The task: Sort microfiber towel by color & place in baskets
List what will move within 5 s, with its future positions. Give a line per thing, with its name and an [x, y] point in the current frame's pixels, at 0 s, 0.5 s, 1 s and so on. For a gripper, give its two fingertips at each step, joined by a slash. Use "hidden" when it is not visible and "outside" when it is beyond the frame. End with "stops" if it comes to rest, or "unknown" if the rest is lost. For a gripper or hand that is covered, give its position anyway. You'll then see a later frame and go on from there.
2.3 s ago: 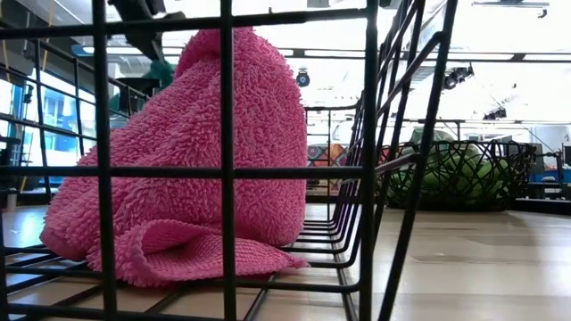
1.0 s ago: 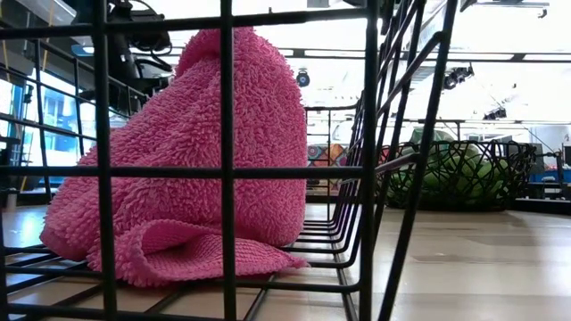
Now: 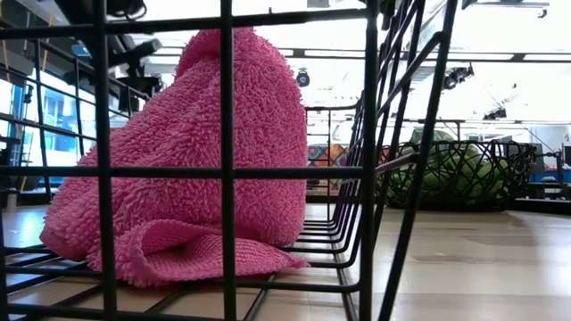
left gripper: [149, 117]/[182, 101] [143, 78]/[163, 71] [150, 92]/[172, 80] [143, 119]/[171, 106] [137, 145]/[170, 132] [139, 148]/[175, 132] [140, 153]/[162, 144] [141, 155]/[165, 145] [163, 97]/[181, 84] [164, 57]/[175, 43] [170, 113]/[195, 98]

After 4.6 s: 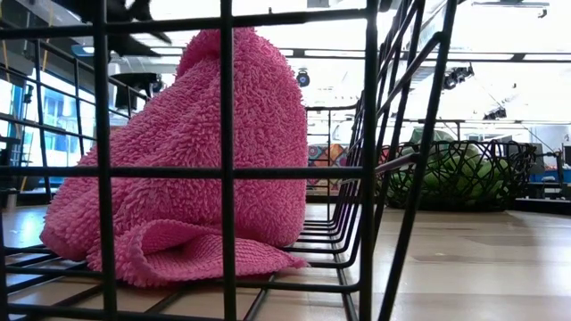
left gripper: [161, 56]/[171, 42] [172, 128]/[201, 111] [165, 132]/[201, 119] [171, 136]/[190, 128] [170, 139]/[180, 135] [155, 138]/[172, 131] [131, 132]/[163, 118] [137, 151]/[163, 141] [143, 164]/[157, 159] [148, 124]/[168, 115] [169, 67]/[181, 56]

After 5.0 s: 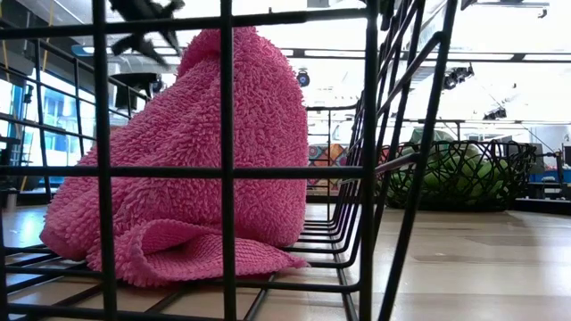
smooth teal towel: hidden hidden hidden hidden hidden hidden hidden hidden [362, 58] [287, 40] [278, 35]
left gripper: [169, 67]/[181, 56] [151, 38]/[161, 32] [141, 16]/[148, 13] [138, 8]/[144, 7] [137, 10]/[144, 9] [136, 8]/[143, 8] [135, 7]/[141, 6] [132, 8]/[139, 7] [150, 13]/[157, 12] [192, 12]/[198, 11] [226, 14]/[232, 12]

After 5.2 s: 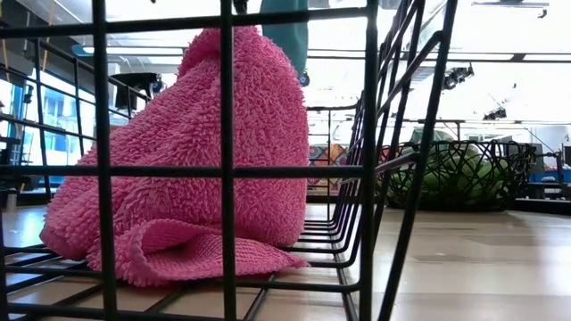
smooth teal towel: [283, 37] [249, 50] [214, 62] hidden hidden hidden hidden hidden hidden hidden hidden
left gripper: [239, 17]/[245, 15] [221, 25]/[227, 21] [202, 33]/[209, 26] [171, 89]/[194, 76] [151, 134]/[185, 123] [149, 142]/[178, 135] [152, 143]/[172, 138] [155, 144]/[166, 141] [145, 136]/[171, 128] [147, 134]/[175, 123] [147, 139]/[167, 131]

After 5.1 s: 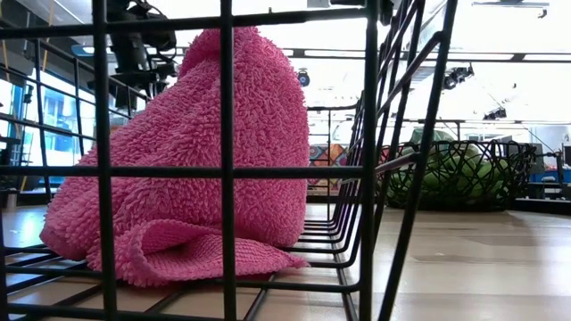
left gripper: [145, 141]/[164, 134] [145, 121]/[177, 107] [182, 58]/[198, 33] [176, 12]/[143, 0] [159, 35]/[142, 1] [157, 28]/[141, 1] [158, 14]/[139, 1] [160, 2]/[138, 0] outside outside outside

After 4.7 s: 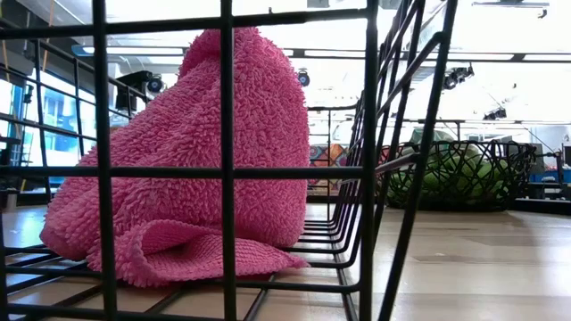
fluffy pink towel: [198, 171] [198, 171] [198, 171] [198, 171] [215, 200] [215, 202] [214, 205] stops
ribbed pink towel: hidden hidden [5, 7] [100, 25] [244, 59] [208, 94] [186, 115] [177, 123] stops
left gripper: outside outside outside outside outside [201, 47]/[212, 38] [199, 18]/[218, 15] outside [36, 29]/[57, 16] outside outside

